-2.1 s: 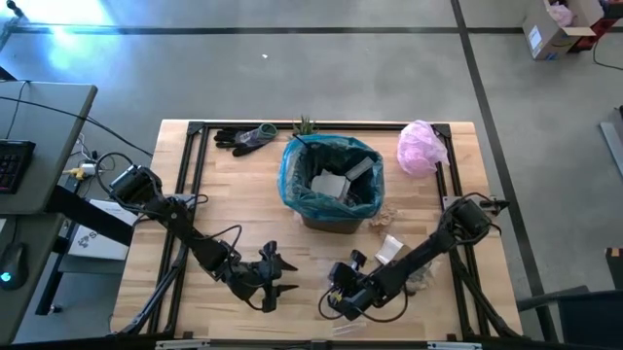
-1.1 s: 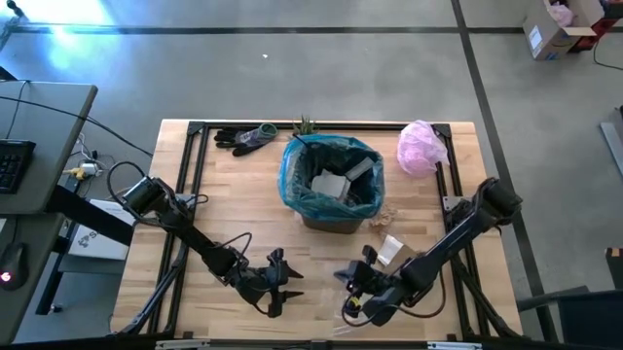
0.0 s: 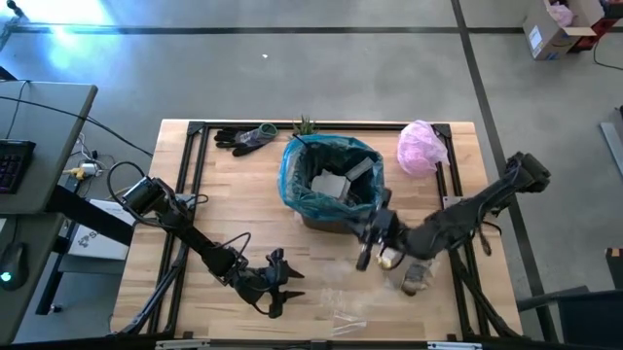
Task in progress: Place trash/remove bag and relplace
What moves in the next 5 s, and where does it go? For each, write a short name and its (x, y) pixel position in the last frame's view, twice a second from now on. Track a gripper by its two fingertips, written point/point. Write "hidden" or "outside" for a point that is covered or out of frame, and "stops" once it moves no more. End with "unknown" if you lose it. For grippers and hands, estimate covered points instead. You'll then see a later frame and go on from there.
robot's left gripper: (305, 278)/(305, 292) (309, 268)/(310, 282) (336, 267)/(335, 281) (348, 268)/(346, 281) (345, 277)/(345, 278) (350, 277)/(350, 277) (346, 274)/(346, 274) (339, 277)/(339, 277) stops
robot's right gripper: (335, 215)/(335, 215) (332, 243)/(332, 243) (343, 306)/(343, 306) (356, 316)/(356, 316) stops

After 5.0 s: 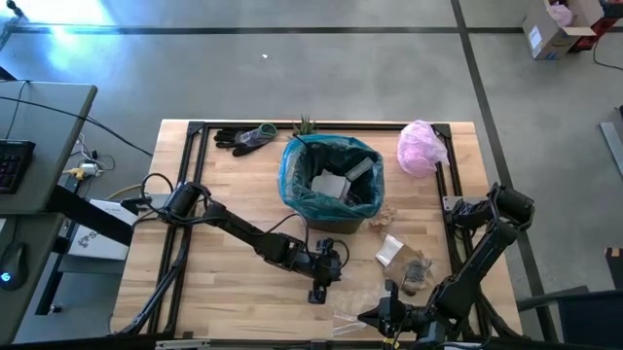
small clear plastic wrapper: (342, 274) (339, 273) (349, 270) (348, 227) (335, 162) (331, 179) stops
robot's left gripper: (341, 274)/(340, 278) (337, 274)/(337, 274) (347, 271)/(347, 271) (350, 217)/(350, 217) (333, 164)/(333, 164) (331, 160)/(333, 171) (331, 185)/(332, 200) (307, 235)/(306, 251) (295, 268)/(294, 283) (295, 282)/(294, 297) (295, 280)/(295, 295)
robot's right gripper: (358, 318)/(358, 318) (358, 318)/(358, 318) (358, 318)/(358, 318) (357, 316)/(357, 316) (357, 316)/(357, 316) (357, 316)/(357, 316) (350, 311)/(351, 309) (334, 301)/(338, 288) (325, 286)/(330, 272) (326, 282)/(329, 273) (326, 280)/(326, 280)

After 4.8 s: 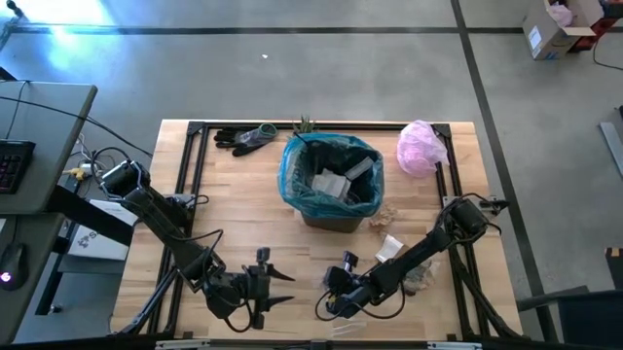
thin clear plastic film: (327, 280) (327, 281) (331, 227) (336, 172) (336, 177) (336, 182) stops
robot's left gripper: (295, 282)/(294, 297) (294, 280)/(294, 295) (298, 283)/(298, 297) (302, 288)/(302, 302) (302, 289)/(302, 302) (302, 292)/(302, 306) (321, 296)/(319, 309) (342, 304)/(339, 317) (338, 287)/(337, 298) (334, 293)/(331, 305) (326, 291)/(324, 302)
robot's right gripper: (327, 280)/(327, 280) (327, 281)/(327, 281) (332, 246)/(332, 246) (343, 174)/(343, 174) (343, 173)/(347, 167) (340, 187)/(348, 175) (353, 249)/(355, 233) (357, 293)/(358, 276) (358, 301)/(359, 284) stops

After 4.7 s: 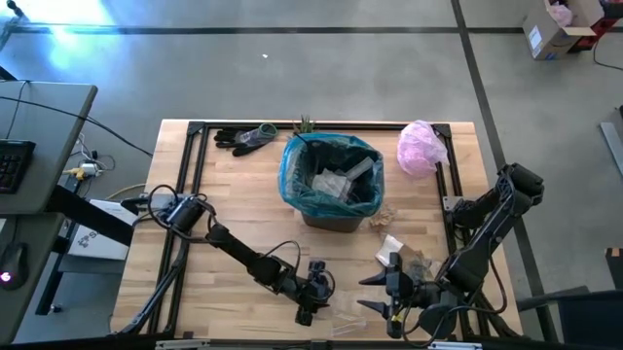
long clear plastic wrapper: (349, 300) (347, 300) (346, 298) (351, 272) (349, 202) (347, 166) (338, 185) stops
robot's left gripper: (331, 292)/(328, 304) (324, 290)/(322, 297) (326, 289)/(326, 289) (328, 269)/(328, 269) (324, 209)/(324, 209) (325, 167)/(325, 170) (326, 165)/(330, 178) (326, 210)/(326, 224) (316, 243)/(314, 258) (307, 252)/(305, 266) (301, 261)/(299, 275)
robot's right gripper: (357, 301)/(359, 284) (357, 301)/(358, 285) (357, 302)/(358, 285) (360, 308)/(361, 291) (367, 314)/(368, 297) (368, 325)/(368, 308) (363, 333)/(364, 317) (363, 339)/(363, 324) (357, 330)/(359, 316) (358, 324)/(358, 323) (354, 324)/(354, 324)

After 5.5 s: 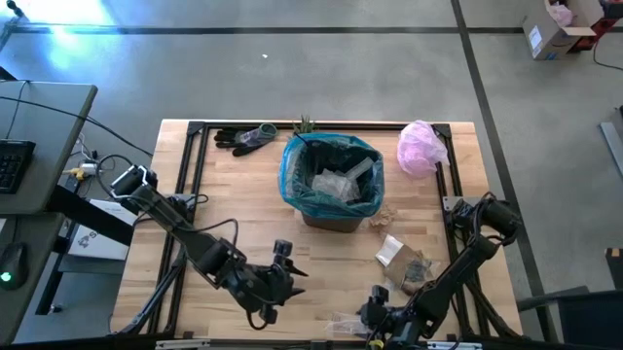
clear zip bag: (346, 324) (347, 321) (350, 313) (344, 291) (333, 231) (326, 177) (324, 162) (322, 173) (323, 180) stops
robot's left gripper: (308, 276)/(305, 288) (310, 283)/(307, 295) (311, 283)/(308, 296) (303, 279)/(302, 291) (301, 286)/(301, 298) (304, 289)/(303, 301) (304, 288)/(304, 300) (303, 290)/(302, 302) (303, 290)/(302, 302) (303, 289)/(303, 301) (318, 295)/(317, 307)
robot's right gripper: (355, 335)/(356, 315) (356, 328)/(358, 312) (355, 314)/(355, 314) (344, 294)/(344, 294) (339, 222)/(339, 222) (343, 170)/(343, 170) (342, 163)/(342, 163) (338, 172)/(343, 162) (337, 176)/(344, 162) (350, 240)/(355, 223) (360, 316)/(365, 299)

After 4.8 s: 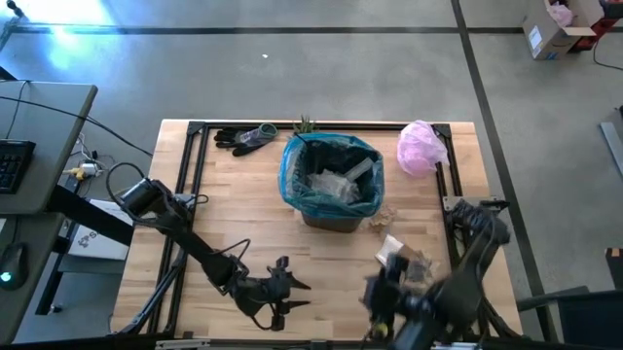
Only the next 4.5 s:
clear plastic scrap: hidden (388, 290) (385, 291) (383, 292) (380, 290) (371, 284) (366, 273) (352, 240) (332, 195) (323, 174)
brown paper and plastic packaging with white label: (405, 264) (405, 264) (405, 264) (404, 264) (397, 263) (381, 261) (376, 260) stops
robot's right gripper: (360, 297)/(364, 279) (360, 324)/(367, 310) (381, 299)/(392, 288) (378, 302)/(384, 290) (375, 297)/(380, 286) (367, 290)/(367, 290) (361, 282)/(361, 282) (349, 228)/(349, 228) (339, 169)/(339, 169) (337, 172)/(342, 162)

